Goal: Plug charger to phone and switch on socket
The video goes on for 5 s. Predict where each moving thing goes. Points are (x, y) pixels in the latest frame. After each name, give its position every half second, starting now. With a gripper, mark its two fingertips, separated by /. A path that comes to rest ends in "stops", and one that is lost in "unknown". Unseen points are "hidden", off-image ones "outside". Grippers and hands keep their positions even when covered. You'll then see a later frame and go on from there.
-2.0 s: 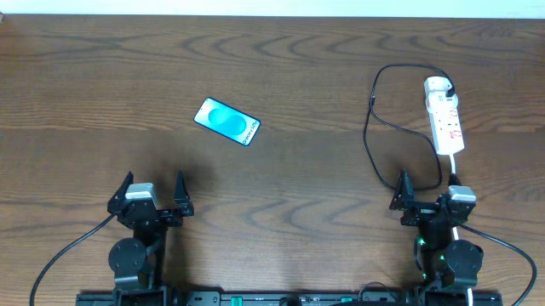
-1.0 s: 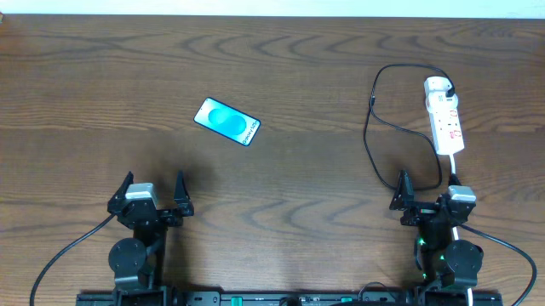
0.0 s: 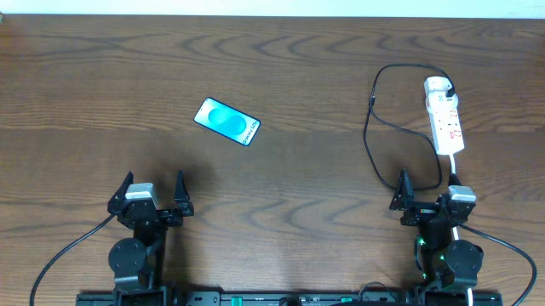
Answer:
robot's left gripper: (132, 175)/(179, 173) (132, 175)/(179, 173) (130, 168)/(178, 167) (135, 161)/(185, 165) (132, 137)/(180, 136) (150, 113)/(193, 110) (164, 110)/(202, 103) (188, 104)/(230, 94) (192, 84)/(233, 64) (200, 95)/(236, 72) (202, 122)/(228, 94)

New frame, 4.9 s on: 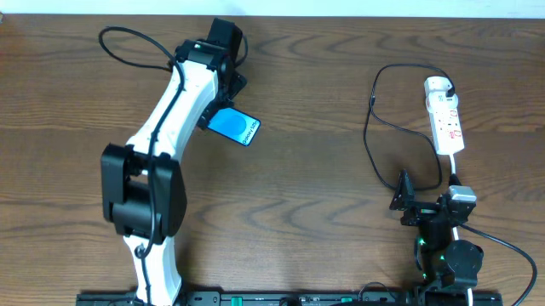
blue-screen smartphone: (227, 122) (227, 122) (227, 122) (227, 122) (227, 125) (230, 130) (241, 138) (257, 145) (272, 148) (281, 147) (284, 148)
robot's left gripper: (201, 119)/(228, 91) (210, 124)/(234, 96) (213, 127)/(237, 99) (214, 132)/(236, 105) (217, 137)/(235, 117) (217, 136)/(237, 120) (229, 143)/(251, 128) (249, 150)/(272, 135) (264, 154)/(285, 136) (273, 152)/(293, 133) (275, 153)/(294, 133)

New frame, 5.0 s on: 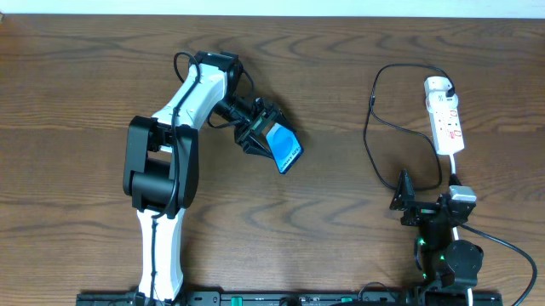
robot's right gripper: (405, 169)/(451, 172) (405, 169)/(451, 172) (405, 169)/(451, 172) (405, 169)/(451, 172) (405, 169)/(451, 172) (405, 169)/(451, 172) (405, 169)/(451, 172) (405, 169)/(451, 172) (398, 169)/(431, 172) (397, 168)/(412, 171) (407, 146)/(438, 161)

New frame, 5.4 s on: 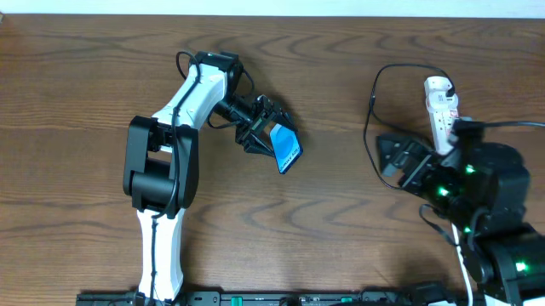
blue-screen smartphone: (285, 148) (285, 148) (285, 148) (285, 148) (285, 148) (285, 148) (285, 148) (286, 146) (320, 124) (317, 122) (304, 125)
robot's left gripper: (277, 152)/(295, 132) (276, 152)/(295, 132) (276, 152)/(295, 132) (276, 152)/(295, 132) (276, 153)/(295, 133) (276, 153)/(295, 133) (276, 152)/(295, 132) (278, 151)/(294, 133) (249, 133)/(269, 105) (180, 140)/(219, 128) (133, 213)/(181, 205)
robot's right gripper: (373, 141)/(408, 158) (313, 148)/(349, 162) (292, 156)/(327, 167) (279, 152)/(311, 160) (276, 149)/(296, 155) (278, 147)/(288, 151) (281, 148)/(284, 149) (283, 147)/(283, 147) (318, 121)/(318, 121) (331, 116)/(331, 116) (316, 125)/(316, 125)

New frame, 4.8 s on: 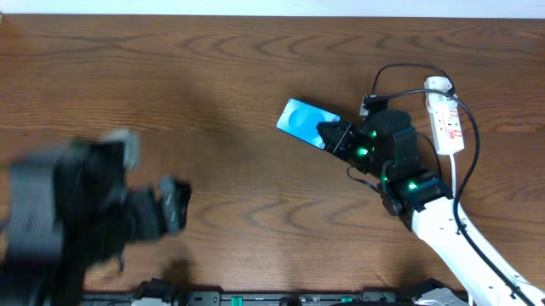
blue-screen smartphone: (308, 124) (302, 126) (300, 130) (291, 136) (277, 145) (274, 146) (272, 145) (270, 143) (268, 143) (267, 143) (264, 159)
robot's left gripper: (138, 191)/(189, 186) (160, 197)/(190, 172) (229, 157)/(229, 125) (261, 154)/(259, 123) (266, 148)/(262, 120) (267, 146)/(261, 123) (266, 145)/(262, 126) (265, 142)/(263, 133) (266, 141)/(265, 136) (266, 140)/(265, 139) (264, 156)/(264, 154)
robot's right gripper: (319, 124)/(319, 124) (313, 126)/(313, 126) (315, 129)/(315, 129) (306, 135)/(306, 135) (290, 146)/(290, 146) (285, 147)/(285, 147) (283, 147)/(283, 147) (282, 146)/(282, 147) (281, 147)/(281, 147) (278, 148)/(280, 153) (282, 160)/(289, 174)

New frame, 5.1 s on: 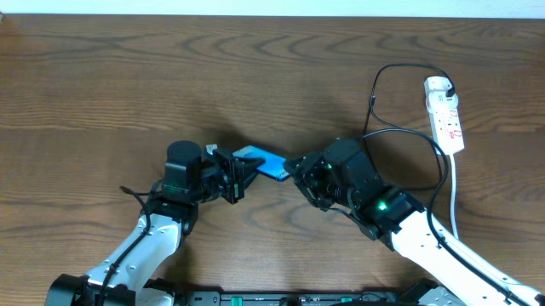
blue-screen smartphone: (263, 163) (267, 152) (270, 141) (274, 129) (286, 133) (296, 137) stops
black charger cable: (404, 126) (404, 126) (404, 126) (404, 126) (404, 126) (403, 126) (400, 127) (398, 128) (396, 129) stops
robot's left gripper: (263, 162)/(263, 161) (267, 163)/(267, 162) (269, 147)/(268, 146) (272, 124)/(272, 123) (285, 114)/(285, 112) (293, 137)/(294, 135) stops
robot's right gripper: (286, 162)/(296, 177) (317, 161)/(347, 187) (331, 151)/(368, 171) (338, 138)/(378, 157) (351, 123)/(388, 144) (356, 96)/(390, 115) (349, 108)/(377, 121) (352, 111)/(367, 118) (347, 138)/(353, 139) (337, 122)/(362, 125) (347, 121)/(355, 122)

